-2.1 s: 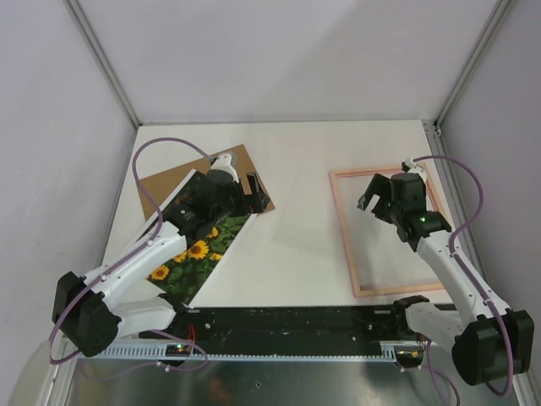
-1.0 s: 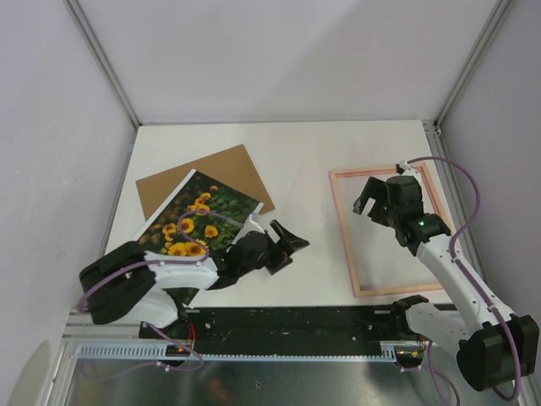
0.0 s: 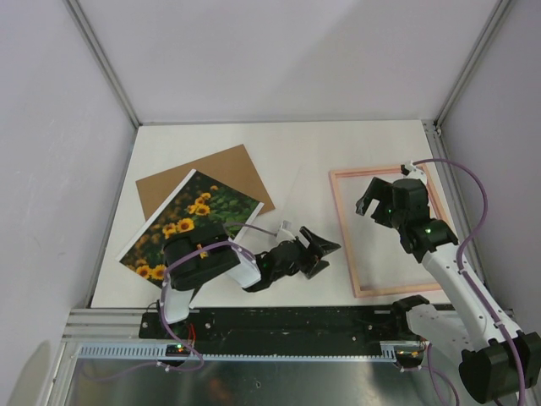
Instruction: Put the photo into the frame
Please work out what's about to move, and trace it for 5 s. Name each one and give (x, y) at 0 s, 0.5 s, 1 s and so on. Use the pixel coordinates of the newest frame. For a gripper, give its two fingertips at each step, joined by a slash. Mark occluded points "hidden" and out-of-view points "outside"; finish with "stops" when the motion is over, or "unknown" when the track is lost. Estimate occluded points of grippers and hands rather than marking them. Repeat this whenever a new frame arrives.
clear plastic sheet: (333, 217) (333, 217) (333, 210) (325, 209) (316, 208) (305, 227) stops
robot's left gripper: (329, 261)/(339, 245) (331, 256)/(337, 244) (328, 241)/(328, 238) (310, 217)/(310, 217) (289, 201)/(289, 201) (270, 222)/(270, 222) (265, 229)/(265, 229) (262, 227)/(267, 221) (263, 224)/(268, 217) (265, 224)/(269, 217) (272, 219)/(276, 212)
robot's right gripper: (359, 203)/(386, 213) (357, 204)/(384, 214) (355, 205)/(382, 214) (353, 197)/(381, 205) (353, 178)/(382, 184) (343, 186)/(370, 192) (339, 201)/(362, 207) (336, 200)/(357, 206) (336, 200)/(357, 206) (334, 203)/(356, 210) (331, 206)/(353, 213)

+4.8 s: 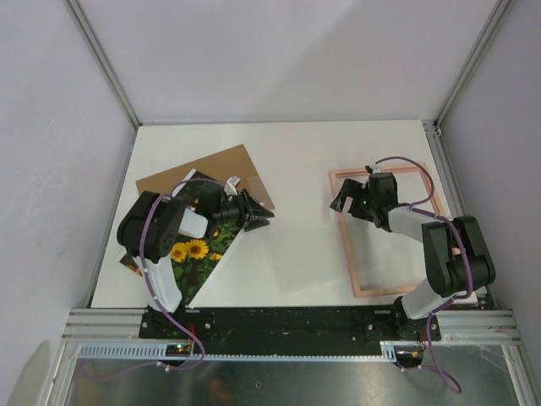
pink wooden picture frame: (393, 228) (393, 228) (393, 228) (393, 228) (393, 228) (393, 228) (393, 228) (392, 228) (377, 226) (347, 218) (336, 217)
clear plastic sheet: (304, 230) (304, 225) (304, 224) (304, 225) (304, 225) (286, 205) (245, 171) (221, 158) (202, 144) (190, 137) (179, 129)
robot's left gripper: (270, 221)/(274, 215) (277, 213)/(280, 207) (279, 211)/(280, 207) (280, 215)/(282, 212) (281, 218)/(281, 218) (262, 186)/(262, 186) (223, 159)/(223, 159) (201, 151)/(201, 151) (186, 142)/(186, 142) (179, 138)/(179, 138) (166, 129)/(166, 129)
robot's right gripper: (331, 205)/(353, 212) (332, 208)/(354, 215) (332, 206)/(354, 214) (330, 207)/(352, 215) (333, 208)/(354, 216) (346, 210)/(370, 219) (339, 230)/(364, 232) (337, 241)/(356, 242) (329, 235)/(334, 235) (295, 225)/(300, 225) (274, 220)/(295, 222)

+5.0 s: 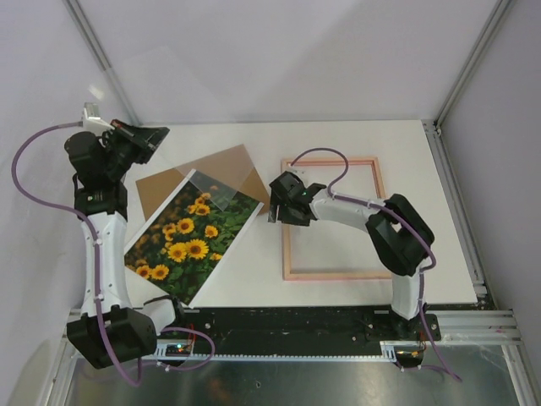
pink wooden picture frame: (336, 217) (336, 217) (336, 217) (328, 216) (315, 209) (311, 207) stops
clear plastic sheet: (179, 129) (184, 129) (198, 127) (219, 135) (239, 153) (258, 169) (286, 183) (306, 194) (310, 199) stops
sunflower photo: (190, 234) (190, 234) (190, 234) (190, 234) (181, 232) (178, 232) stops
brown backing board: (202, 196) (202, 196) (202, 196) (202, 196) (191, 193) (188, 192) stops
robot's left gripper: (166, 129)/(166, 129) (169, 129)/(169, 129) (173, 127)/(173, 127) (188, 130)/(188, 130) (208, 142)/(208, 142) (219, 149)/(219, 149) (258, 153)/(258, 153) (276, 162)/(276, 162) (280, 167)/(280, 167) (286, 168)/(286, 168) (289, 170)/(289, 170)
robot's right gripper: (274, 220)/(295, 222) (349, 199)/(374, 209) (383, 215)/(407, 230) (362, 224)/(385, 236) (345, 224)/(367, 232) (357, 218)/(380, 229) (380, 193)/(398, 208) (372, 200)/(386, 213) (367, 202)/(379, 212) (366, 202)/(376, 210) (363, 202)/(372, 209)

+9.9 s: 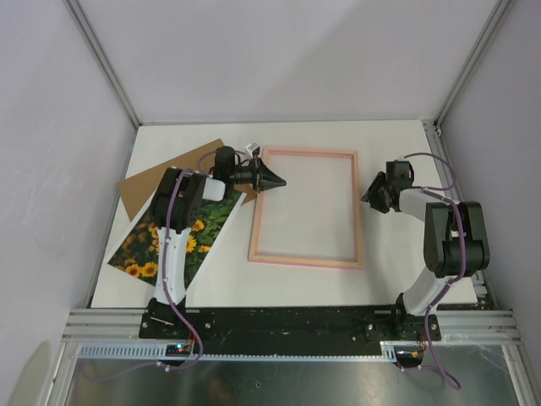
robot's right gripper: (362, 199)/(371, 205) (362, 199)/(370, 204) (362, 199)/(370, 204) (361, 198)/(371, 204) (358, 200)/(376, 210) (323, 188)/(346, 195) (268, 196)/(295, 197) (257, 202)/(285, 199) (258, 204)/(285, 200) stops

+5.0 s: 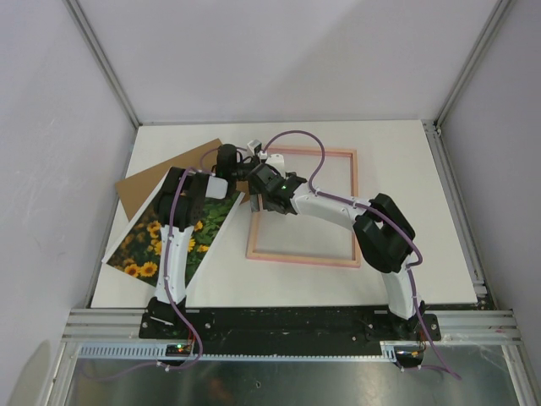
pink wooden picture frame: (307, 205) (307, 205) (307, 205) (307, 205) (307, 205) (307, 205) (307, 205) (307, 205) (307, 205) (310, 205) (321, 205)
clear plastic sheet: (307, 205) (307, 205) (307, 205) (307, 205) (307, 205) (307, 205) (307, 205) (307, 205) (307, 205) (310, 205) (321, 205)
robot's left gripper: (288, 183)/(289, 175) (285, 183)/(287, 173) (281, 185)/(284, 173) (276, 184)/(278, 172) (267, 182)/(270, 170) (259, 178)/(263, 166) (244, 174)/(250, 162) (239, 179)/(247, 168) (250, 187)/(254, 183) (257, 191)/(259, 189) (269, 193)/(271, 192)
robot's right gripper: (261, 204)/(288, 200) (261, 204)/(288, 200) (262, 203)/(289, 200) (261, 204)/(288, 201) (261, 205)/(288, 202) (261, 206)/(287, 203) (260, 208)/(287, 204) (260, 206)/(286, 203) (307, 176)/(334, 181) (336, 188)/(362, 196) (342, 190)/(368, 199)

